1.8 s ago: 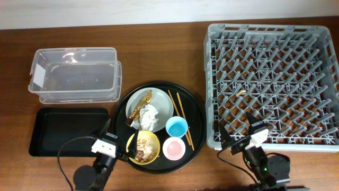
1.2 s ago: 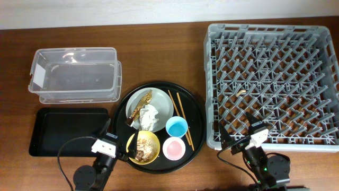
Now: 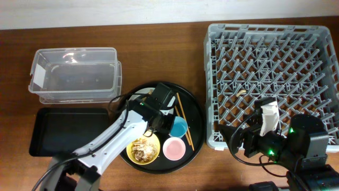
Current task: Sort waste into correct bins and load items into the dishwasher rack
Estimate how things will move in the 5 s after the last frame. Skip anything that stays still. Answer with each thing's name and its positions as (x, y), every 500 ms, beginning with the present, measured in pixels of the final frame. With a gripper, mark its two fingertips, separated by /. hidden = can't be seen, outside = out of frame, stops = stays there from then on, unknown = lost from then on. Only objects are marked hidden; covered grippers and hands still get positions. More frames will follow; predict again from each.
blue cup: (176, 127) (176, 122) (176, 117) (214, 111) (235, 107) (248, 112) (239, 116) hidden hidden hidden (237, 117)
pink cup: (174, 148) (174, 147) (174, 145) (174, 145) (174, 145) (174, 145) (174, 145) (182, 125) (181, 112) (204, 99) (261, 108)
robot's left gripper: (161, 123)/(171, 126) (157, 106)/(157, 106) (168, 109)/(168, 109) (159, 103)/(167, 107) (148, 108)/(160, 111) (147, 109)/(160, 112) (155, 125)/(169, 131) (168, 136)/(168, 136) (171, 105)/(171, 105) (172, 106)/(174, 108) (165, 103)/(173, 109)
robot's right gripper: (219, 126)/(242, 117) (219, 128)/(242, 119) (182, 132)/(187, 113) (208, 121)/(217, 114) (237, 111)/(251, 114) (243, 114)/(259, 117) (232, 104)/(257, 109) (229, 111)/(253, 113) (188, 122)/(198, 105) (187, 120)/(190, 108) (271, 109)/(284, 117)

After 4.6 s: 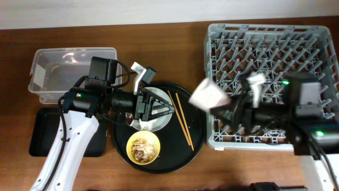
pink cup: (210, 97) (274, 111) (270, 117) stops
yellow bowl: (143, 147) (143, 147) (143, 147) (143, 147) (143, 147) (92, 118) (81, 114) (94, 118) (108, 123) (132, 137) (147, 146)
food scraps: (144, 150) (144, 150) (144, 150) hidden hidden (88, 121) (81, 133) (81, 131) stops
robot's left gripper: (169, 104)/(174, 109) (164, 105)/(173, 110) (155, 124)/(168, 127) (155, 152)/(161, 152) (157, 146)/(157, 146) (106, 111)/(106, 111) (78, 109)/(78, 109) (80, 110)/(80, 110) (113, 119)/(113, 119) (161, 148)/(162, 148) (142, 110)/(159, 111)
robot's right gripper: (207, 112)/(213, 104) (269, 111)/(281, 119) (255, 100)/(275, 109) (243, 104)/(264, 110) (243, 105)/(264, 111) (243, 105)/(264, 111) (243, 107)/(264, 113) stops

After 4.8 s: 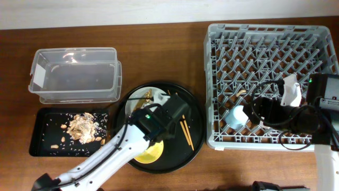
crumpled white napkin: hidden hidden (130, 91) (99, 79) hidden hidden (97, 72) stops
gold wrapper: (139, 107) (139, 107) (139, 107) (139, 107) (123, 92) (102, 82) (88, 85) hidden (88, 85) stops
robot's left gripper: (151, 125)/(169, 127) (147, 111)/(160, 113) (150, 96)/(150, 96) (101, 74)/(120, 70) (140, 108)/(140, 108) (85, 62)/(100, 57) (105, 82)/(136, 86) (102, 90)/(139, 100) (97, 119)/(128, 129) (110, 119)/(137, 129) (110, 119)/(137, 129)
robot's right gripper: (243, 109)/(265, 115) (243, 109)/(265, 115) (243, 109)/(265, 116) (243, 111)/(265, 117) (243, 111)/(265, 117) (243, 111)/(265, 117) (246, 112)/(272, 119) (244, 109)/(269, 118) (240, 108)/(264, 118) (240, 108)/(263, 118) (204, 110)/(221, 108)

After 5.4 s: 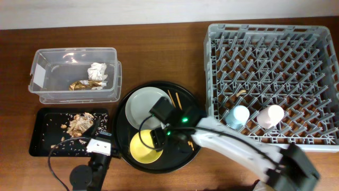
yellow bowl: (147, 146) (173, 134) (263, 86) (266, 81) (252, 90) (250, 91) (250, 91) (250, 91) (250, 91) (250, 91) hidden
grey plate: (149, 109) (149, 109) (149, 109) (149, 109) (149, 110) (179, 100) (235, 81) (283, 65) (282, 68) stops
wooden chopstick: (179, 118) (179, 118) (179, 118) (179, 118) (179, 118) (178, 117) (177, 115) (176, 114) (176, 114) (187, 97) (209, 82)
robot's right gripper: (153, 143)/(171, 137) (189, 125)/(189, 125) (302, 77)/(302, 77) (264, 79)/(268, 78) (165, 109)/(177, 107) (169, 122)/(170, 122) (321, 68)/(321, 68) (285, 71)/(295, 72) (164, 115)/(172, 110) (174, 118)/(174, 118) (216, 83)/(217, 83)

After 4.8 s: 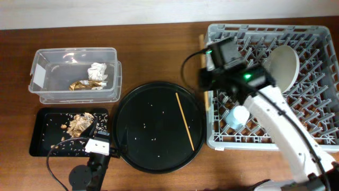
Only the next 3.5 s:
wooden chopstick: (204, 73) (218, 100) stops
wooden chopstick: (185, 121) (185, 121) (185, 126) (207, 110) (220, 101) stops
robot's right gripper: (203, 77)/(203, 77) (189, 101)/(199, 99) (184, 122)/(184, 122) (226, 85)/(228, 85) (208, 111)/(232, 104) (238, 122)/(271, 105) (220, 123)/(245, 111) (218, 124)/(243, 112)

